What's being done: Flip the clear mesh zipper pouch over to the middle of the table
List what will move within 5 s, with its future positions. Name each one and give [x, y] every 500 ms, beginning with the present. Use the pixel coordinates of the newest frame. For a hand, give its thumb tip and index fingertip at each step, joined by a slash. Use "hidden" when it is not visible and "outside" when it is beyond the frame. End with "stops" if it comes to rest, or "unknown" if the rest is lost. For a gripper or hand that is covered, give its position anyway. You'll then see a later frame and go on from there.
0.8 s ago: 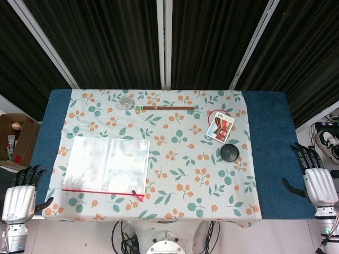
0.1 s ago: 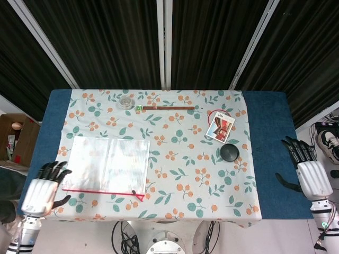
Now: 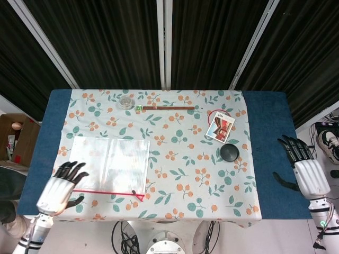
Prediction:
left hand: [83, 197]/[88, 174] [121, 198]/[127, 184] [138, 199]/[145, 189] [140, 199]/[146, 189] [139, 197]/[145, 188] [137, 194]/[141, 186] [133, 189]/[134, 181] [130, 183]/[130, 176] [128, 180]/[127, 173] [125, 178]/[124, 171] [120, 177]/[119, 170]
right hand: [273, 173]/[278, 139] [273, 174]/[276, 141] [272, 175]/[276, 141] [273, 175]/[277, 141] [273, 175]/[277, 141] [264, 173]/[265, 140] [226, 172]/[215, 142] [173, 175]/[155, 156] [145, 177]/[131, 165] [134, 176]/[125, 167] [128, 173]/[125, 170]

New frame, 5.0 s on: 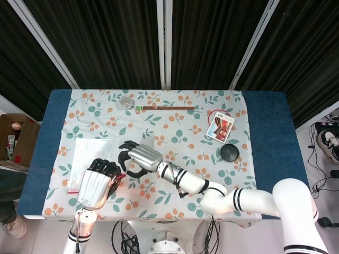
clear mesh pouch with red zipper: [103, 161] [105, 160] [110, 159] [115, 157] [124, 156] [143, 155] [162, 154] [168, 156] [176, 160] [181, 163] [181, 164]
left hand: [120, 177]/[119, 170] [114, 176]/[112, 169] [113, 176]/[111, 170] [113, 178]/[112, 171] [114, 179]/[112, 173] [115, 180]/[114, 174] [118, 179]/[118, 173] [114, 179]/[114, 172] [108, 178]/[109, 157] [85, 173]/[83, 146] [65, 170]/[61, 144]
right hand: [128, 173]/[125, 170] [127, 162]/[124, 160] [126, 155]/[124, 153] [131, 151]/[129, 149] [143, 149]/[140, 147] [167, 150]/[164, 148] [195, 148]/[193, 146] [205, 151]/[202, 149] [211, 176]/[199, 157] [233, 178]/[223, 145] [252, 164]/[251, 130]

